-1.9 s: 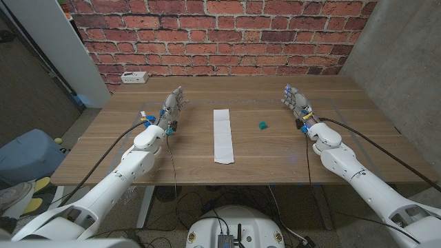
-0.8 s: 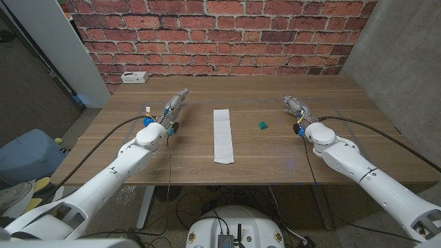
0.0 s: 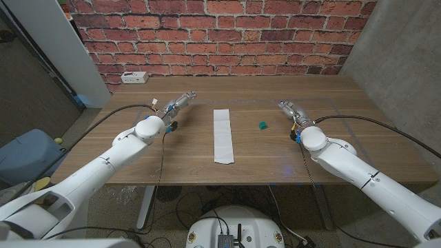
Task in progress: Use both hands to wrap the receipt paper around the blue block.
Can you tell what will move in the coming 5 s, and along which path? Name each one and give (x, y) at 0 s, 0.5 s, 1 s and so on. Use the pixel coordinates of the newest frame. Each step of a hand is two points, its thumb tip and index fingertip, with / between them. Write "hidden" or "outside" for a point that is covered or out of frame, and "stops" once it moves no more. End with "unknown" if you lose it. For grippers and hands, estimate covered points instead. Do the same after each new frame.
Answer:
right hand: (285, 115)/(279, 103) (280, 119)/(273, 109) (275, 122)/(269, 113) (268, 122)/(268, 112) (262, 121)/(266, 112) (260, 123)/(262, 114) (259, 125)/(260, 116) (259, 126)/(259, 119) (259, 128)/(259, 123) (258, 126)/(256, 121) (256, 125)/(252, 119)

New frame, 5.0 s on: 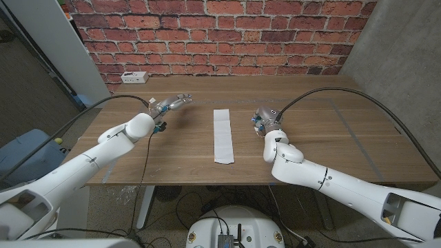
small teal block: (258, 121) (248, 121) (239, 124) (231, 126) (226, 127) stops
left hand: (188, 101)/(191, 96) (183, 102)/(187, 96) (180, 103)/(185, 96) (179, 104)/(184, 97) (178, 104)/(184, 97) (178, 104)/(184, 97) (178, 103)/(183, 96) (180, 103)/(184, 96) (181, 103)/(185, 96) (185, 103)/(187, 95) (186, 102)/(187, 94)
right hand: (256, 125)/(253, 119) (247, 125)/(244, 120) (238, 127)/(235, 122) (229, 129)/(227, 125) (225, 130)/(222, 126) (224, 131)/(221, 126) (223, 131)/(219, 126) (222, 132)/(218, 123) (220, 133)/(219, 117) (216, 134)/(224, 113) (219, 135)/(228, 115)

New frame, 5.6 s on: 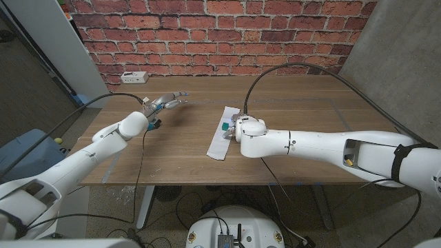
left hand: (187, 101)/(187, 94) (188, 101)/(189, 93) (190, 101)/(190, 93) (191, 102)/(191, 93) (194, 103)/(194, 92) (198, 107)/(197, 95) (200, 114)/(199, 101) (203, 121)/(203, 107) (206, 125)/(208, 113) (209, 125)/(211, 114) (212, 126)/(214, 115)
right hand: (223, 136)/(232, 118) (223, 138)/(228, 119) (222, 141)/(221, 120) (217, 138)/(216, 116) (212, 127)/(215, 107) (213, 115)/(220, 101) (219, 110)/(229, 98) (226, 113)/(237, 101) (231, 121)/(242, 109) (238, 129)/(248, 117) (241, 139)/(249, 125)

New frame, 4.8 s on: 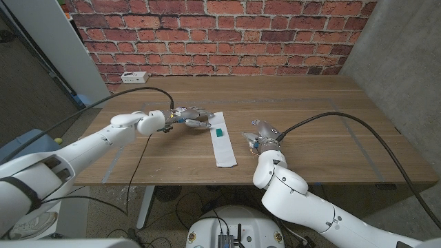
white receipt paper strip: (221, 139) (221, 139) (222, 139) (222, 138) (223, 138) (224, 138) (224, 138) (225, 137) (225, 136) (226, 133) (227, 131)
right hand: (242, 134)/(252, 123) (241, 145)/(246, 130) (243, 150)/(247, 133) (246, 153)/(252, 133) (244, 153)/(248, 134) (238, 159)/(239, 141) (235, 162)/(235, 146) (233, 164)/(232, 150) (231, 161)/(230, 151) (234, 153)/(235, 145) (238, 146)/(240, 138)

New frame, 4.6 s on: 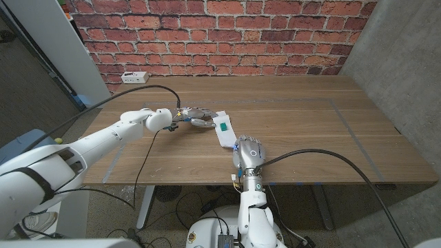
white receipt paper strip: (226, 132) (227, 131) (225, 129) (224, 126) (222, 124) (220, 123) (218, 121) (217, 120) stops
right hand: (235, 152)/(236, 143) (239, 145)/(241, 136) (238, 138)/(240, 129) (236, 131)/(238, 120) (233, 124)/(233, 112) (227, 119)/(226, 106) (222, 114)/(220, 101) (218, 111)/(216, 99) (216, 110)/(214, 98) (213, 110)/(213, 97) (211, 110)/(211, 96)

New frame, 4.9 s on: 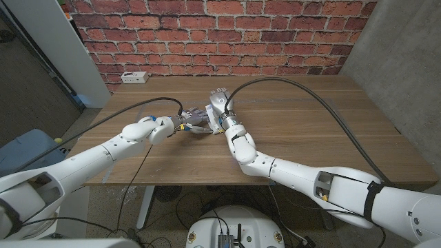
left hand: (212, 131)/(212, 118) (210, 132)/(210, 118) (208, 130)/(208, 118) (204, 126)/(203, 117) (200, 127)/(200, 114) (201, 129)/(201, 115) (206, 131)/(206, 117) (206, 131)/(209, 118) (208, 130)/(210, 117) stops
right hand: (212, 110)/(212, 96) (211, 111)/(209, 98) (211, 112)/(208, 101) (212, 114)/(209, 103) (210, 115)/(208, 103) (209, 116)/(206, 104) (209, 116)/(206, 103) (209, 115)/(206, 103) (211, 114)/(207, 102) (218, 115)/(212, 104) (221, 118)/(217, 108)

